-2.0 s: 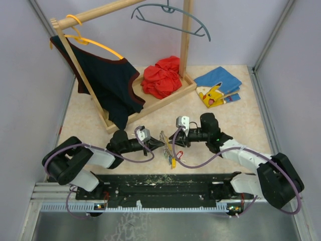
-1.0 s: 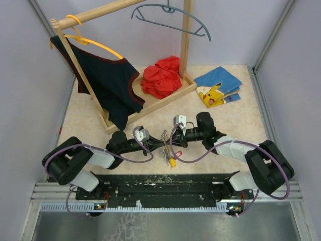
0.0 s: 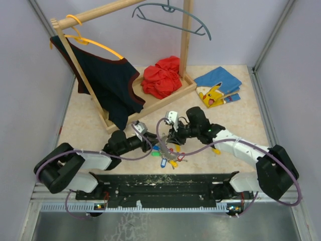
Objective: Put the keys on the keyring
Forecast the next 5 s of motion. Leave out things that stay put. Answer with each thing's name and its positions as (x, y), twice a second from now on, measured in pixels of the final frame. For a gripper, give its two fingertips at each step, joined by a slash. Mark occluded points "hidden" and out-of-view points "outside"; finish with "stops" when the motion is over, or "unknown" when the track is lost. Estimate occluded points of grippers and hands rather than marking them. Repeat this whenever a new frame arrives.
robot's left gripper: (159, 136)/(161, 139) (152, 139)/(155, 142) (150, 140)/(154, 142) (150, 140)/(155, 143) (151, 143)/(156, 146) (154, 142)/(158, 145) (156, 146)/(160, 148) (158, 154)/(162, 157) (149, 146)/(154, 149) (150, 147)/(155, 150) (157, 145)/(159, 148)
robot's right gripper: (167, 141)/(167, 137) (166, 136)/(171, 131) (164, 143)/(170, 138) (165, 136)/(172, 133) (164, 134)/(169, 132) (163, 131)/(166, 129) (164, 135)/(170, 129) (166, 142)/(172, 136) (167, 151)/(174, 144) (168, 155)/(175, 147) (169, 152)/(176, 144)

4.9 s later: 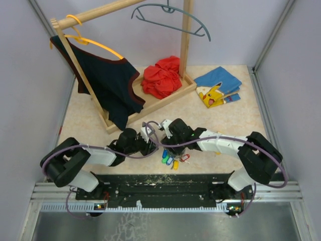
large keyring with colored key tags: (175, 152) (174, 151) (173, 150) (173, 149) (173, 149) (172, 147) (171, 147) (169, 147) (168, 148) (168, 151) (168, 153)
robot's left gripper: (156, 145)/(158, 148) (163, 144)/(164, 146) (166, 144)/(167, 146) (165, 144)/(166, 146) (163, 143)/(166, 146) (162, 143)/(163, 143) (162, 140)/(162, 140) (162, 140)/(162, 140) (162, 140)/(162, 140) (163, 143)/(163, 143) (163, 145)/(163, 145)
robot's right gripper: (169, 153)/(176, 145) (175, 142)/(183, 135) (174, 140)/(183, 134) (174, 141)/(183, 134) (173, 142)/(181, 136) (172, 143)/(180, 136) (170, 142)/(178, 135) (168, 144)/(173, 136) (165, 143)/(168, 135) (164, 145)/(165, 139) (165, 144)/(165, 140)

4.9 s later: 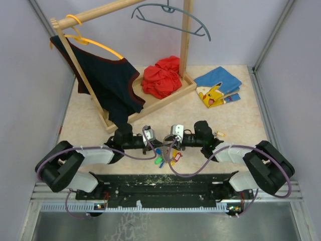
robot's right gripper: (165, 144)/(165, 140) (164, 144)/(164, 141) (164, 146)/(164, 144) (164, 147)/(164, 145) (164, 148)/(164, 147) (164, 147)/(164, 146) (164, 143)/(164, 142) (164, 142)/(164, 141) stops

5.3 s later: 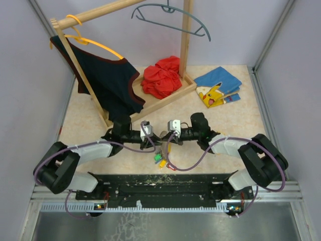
robot's left gripper: (162, 141)/(162, 144) (153, 134)/(156, 142) (158, 137)/(159, 140) (159, 138)/(160, 139) (160, 139)/(160, 139) (158, 137)/(158, 137) (159, 137)/(159, 137) (159, 139)/(159, 139) (159, 139)/(159, 139) (160, 139)/(160, 139) (156, 134)/(158, 139)
robot's right gripper: (161, 139)/(161, 139) (161, 138)/(161, 138) (161, 138)/(161, 137) (161, 137)/(161, 137) (161, 138)/(161, 137) (164, 134)/(170, 119) (164, 142)/(165, 132) (161, 139)/(161, 134) (160, 140)/(160, 137) stops

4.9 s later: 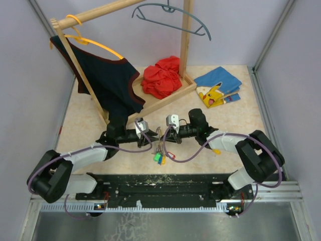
key with green tag: hidden (144, 136) (144, 136) (144, 136) (145, 136) (147, 137) (149, 137) stops
robot's left gripper: (158, 135)/(159, 139) (148, 131)/(153, 137) (140, 133)/(148, 136) (138, 133)/(146, 136) (139, 133)/(145, 135) (143, 137)/(148, 138) (143, 136)/(149, 137) (142, 139)/(147, 141) (145, 140)/(148, 141) (147, 140)/(149, 141) (150, 137)/(153, 139)

